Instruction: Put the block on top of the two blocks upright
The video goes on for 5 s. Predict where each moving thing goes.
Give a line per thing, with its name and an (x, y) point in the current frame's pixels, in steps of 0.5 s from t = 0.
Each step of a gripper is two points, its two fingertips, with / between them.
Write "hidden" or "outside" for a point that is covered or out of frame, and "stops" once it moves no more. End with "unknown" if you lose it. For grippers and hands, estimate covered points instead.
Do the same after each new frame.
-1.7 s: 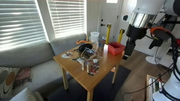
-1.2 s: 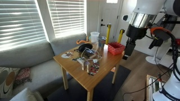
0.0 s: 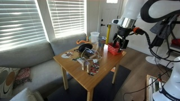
gripper: (114, 46)/(119, 52) (105, 48)/(110, 55) (104, 49)/(109, 55) (104, 49)/(109, 55) (102, 49)/(108, 55) (99, 49)/(106, 55) (97, 51)/(103, 56) (94, 52)/(99, 57) (92, 54)/(95, 58) (91, 56)/(93, 58) (91, 56)/(94, 58)

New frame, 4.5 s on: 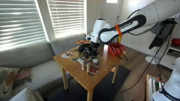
wooden block: (93, 56) (93, 56) (93, 56) (94, 55) (96, 49) (96, 47) (96, 48) (99, 52) (97, 52) (95, 53) (94, 58)
gripper: (91, 56)/(93, 58) (91, 56)/(94, 58) (92, 55)/(95, 58) (92, 55)/(94, 56) (95, 48)/(96, 49) (95, 46)/(96, 48) (95, 47)/(96, 49) (99, 51)/(99, 53) (100, 51)/(100, 53) (96, 51)/(95, 54) (96, 56)/(95, 58)

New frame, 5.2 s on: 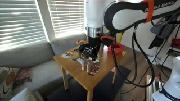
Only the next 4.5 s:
wooden block: (94, 59) (90, 61) (89, 62) (88, 62) (87, 62) stops
gripper: (96, 57)/(94, 60) (92, 58)/(90, 61) (90, 60)/(89, 62) (90, 60)/(88, 62) (89, 60)/(87, 62) (88, 60)/(86, 62) (87, 60)/(85, 63) (89, 56)/(84, 63) (98, 47)/(96, 55) (107, 38)/(109, 45)

